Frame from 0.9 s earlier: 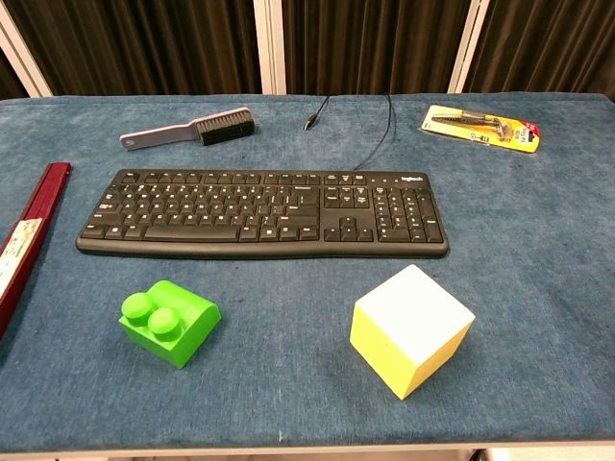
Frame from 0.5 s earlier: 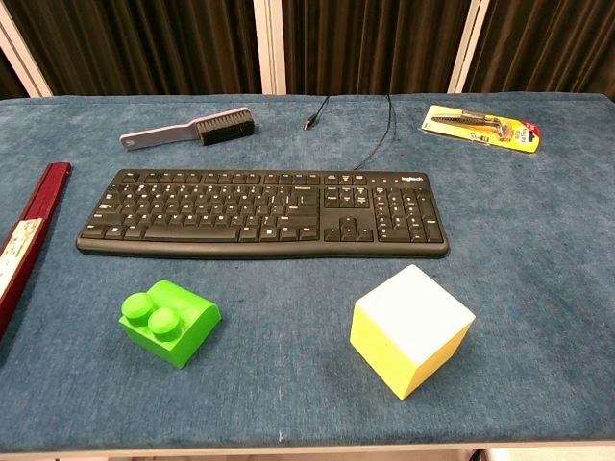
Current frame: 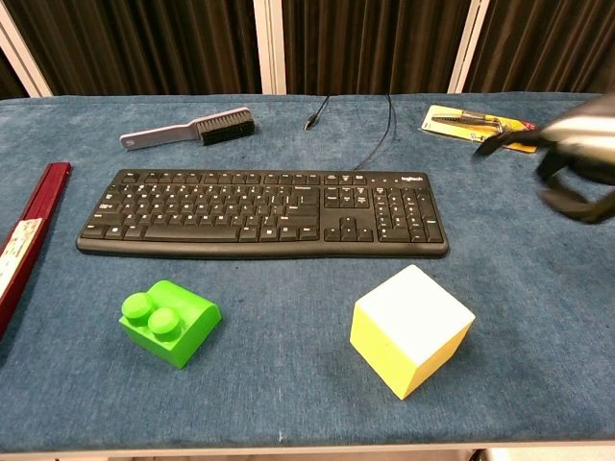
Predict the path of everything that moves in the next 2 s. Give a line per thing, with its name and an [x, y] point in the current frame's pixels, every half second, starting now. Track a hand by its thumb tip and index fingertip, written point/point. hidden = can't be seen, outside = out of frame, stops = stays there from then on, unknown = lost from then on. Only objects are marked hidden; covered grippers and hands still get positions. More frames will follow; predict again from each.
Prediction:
five-fingered robot hand: [544, 195]/[476, 156] [474, 229]/[417, 218] [444, 235]/[393, 229] [456, 219]/[405, 207] [540, 137]/[481, 85]

